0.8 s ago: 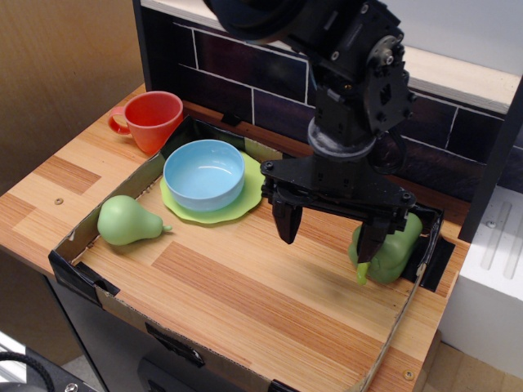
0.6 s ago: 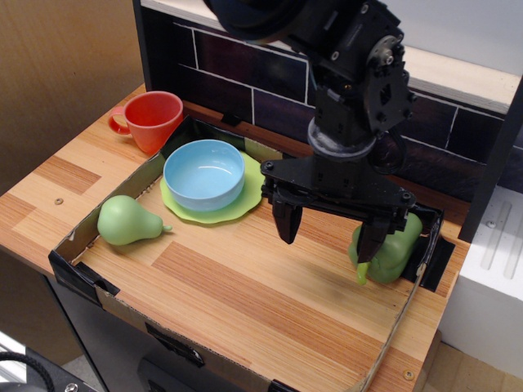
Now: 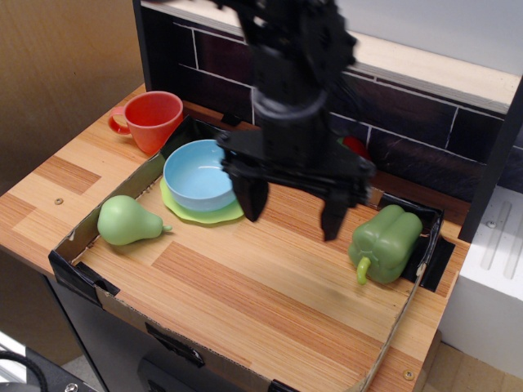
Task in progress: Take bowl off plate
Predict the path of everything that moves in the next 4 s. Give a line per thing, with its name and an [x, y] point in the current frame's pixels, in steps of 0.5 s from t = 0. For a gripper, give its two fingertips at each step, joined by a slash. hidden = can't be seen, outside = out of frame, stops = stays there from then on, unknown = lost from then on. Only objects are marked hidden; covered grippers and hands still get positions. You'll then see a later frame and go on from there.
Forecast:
light blue bowl: [204, 175] [204, 175] [204, 175] [204, 175] [202, 170] [200, 172] [229, 234] [252, 289] [254, 297]
black robot gripper: [253, 220]/[328, 240] [216, 190]/[279, 222] [196, 175]/[251, 207] [200, 179]/[239, 203] [215, 184]/[236, 197] [224, 187]/[234, 194] [250, 255]/[262, 264] [272, 314]/[285, 326] [259, 289]/[304, 322]

